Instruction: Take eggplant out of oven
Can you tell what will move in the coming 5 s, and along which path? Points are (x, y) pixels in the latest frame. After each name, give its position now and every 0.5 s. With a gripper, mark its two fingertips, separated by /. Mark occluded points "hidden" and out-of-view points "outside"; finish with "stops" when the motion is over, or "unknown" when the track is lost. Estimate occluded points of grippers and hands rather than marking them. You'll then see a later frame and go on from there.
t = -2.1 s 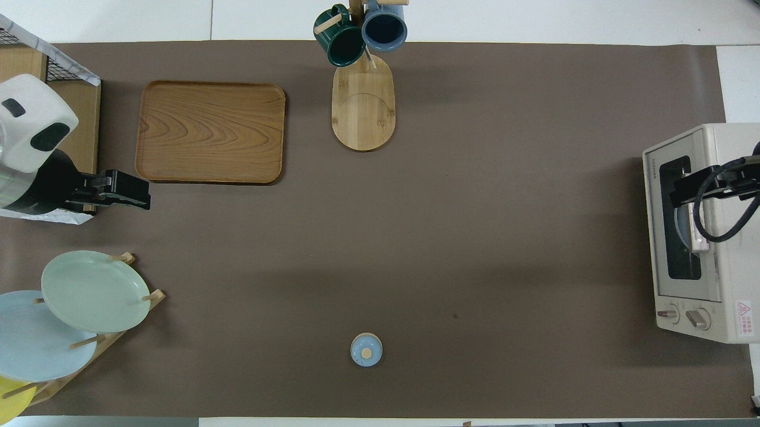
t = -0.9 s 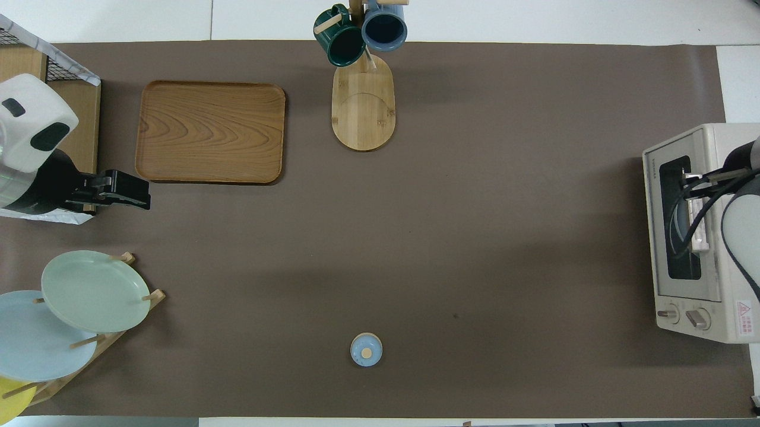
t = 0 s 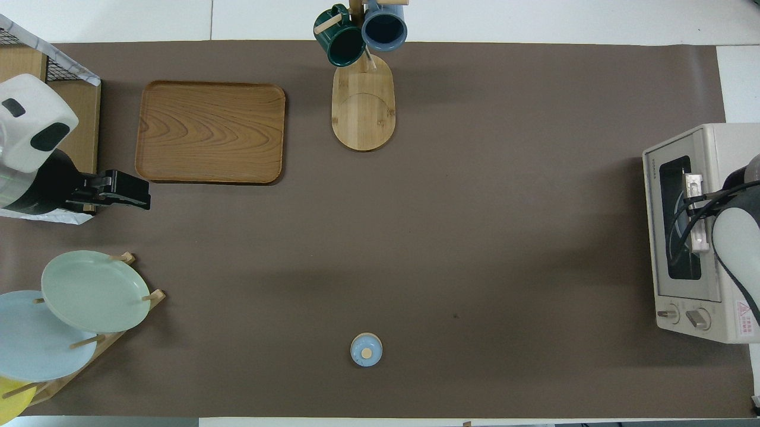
oven door with glass window: (683, 215) (681, 215) (659, 216) (631, 219) (617, 222) stops
light blue plate: (709, 221) (709, 221) (709, 221) hidden hidden (709, 221) hidden hidden hidden (673, 208) (591, 204)
robot's right gripper: (700, 212)/(699, 212) (698, 213)/(697, 213) (650, 207)/(650, 207) (592, 203)/(592, 203) (570, 205)/(569, 205) (553, 199)/(553, 199) (602, 195)/(587, 196) (626, 209)/(609, 209) (636, 213)/(620, 214) (630, 216)/(627, 216) (544, 195)/(543, 196)

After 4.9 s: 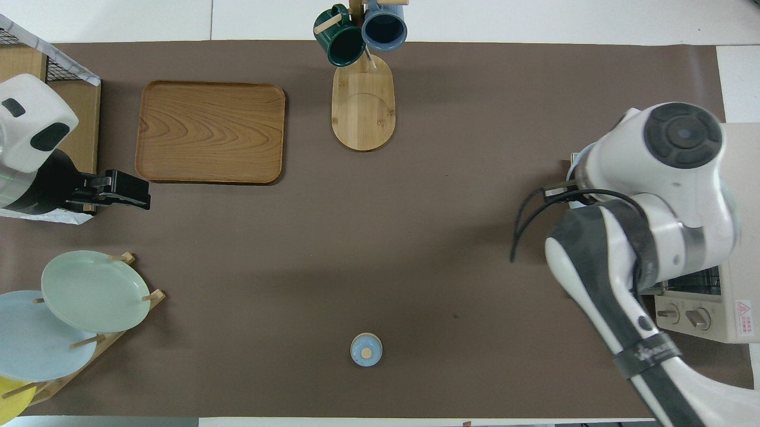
oven door with glass window: (615, 223) (615, 223) (615, 223) (615, 223) (615, 223) (615, 223) (615, 223) (617, 223) (639, 218) (666, 215) (683, 215)
light blue plate: (612, 205) (466, 198) (404, 219) (400, 224) hidden (398, 225) stops
dark purple eggplant: hidden (483, 195) (418, 215) hidden hidden (416, 227) stops
robot's left gripper: (143, 200)/(80, 204) (143, 200)/(80, 204) (143, 201)/(80, 204) (143, 201)/(79, 205) (143, 201)/(80, 204) (212, 195)/(152, 200) (361, 207)/(313, 208) (421, 218)/(378, 216) (432, 223)/(391, 220) (429, 226)/(392, 222) (417, 222)/(400, 221)
robot's right gripper: (569, 196)/(568, 196) (412, 207)/(410, 207) (363, 222)/(362, 222) (367, 216)/(356, 215) (457, 195)/(454, 195) (542, 214)/(539, 214) (565, 213)/(561, 213) (573, 213)/(569, 213) (620, 206)/(616, 207) (676, 203)/(671, 204) (694, 214)/(688, 214)

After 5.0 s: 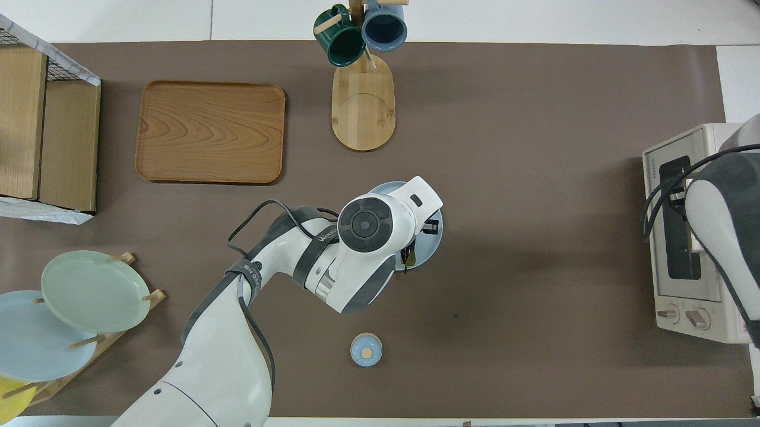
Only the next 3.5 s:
dark purple eggplant: (411, 223) (351, 193) (232, 139) (204, 119) (207, 122) stops
robot's left gripper: (417, 222)/(400, 221) (365, 189)/(348, 190) (225, 140)/(208, 141) (212, 118)/(196, 119) (217, 119)/(189, 119) (182, 101)/(135, 104) (105, 157)/(39, 162) (117, 193)/(53, 201)
robot's right gripper: (694, 214)/(688, 214) (668, 196)/(650, 198) (692, 196)/(633, 198) (697, 202)/(638, 207) (714, 192)/(654, 198) (720, 187)/(659, 193) stops

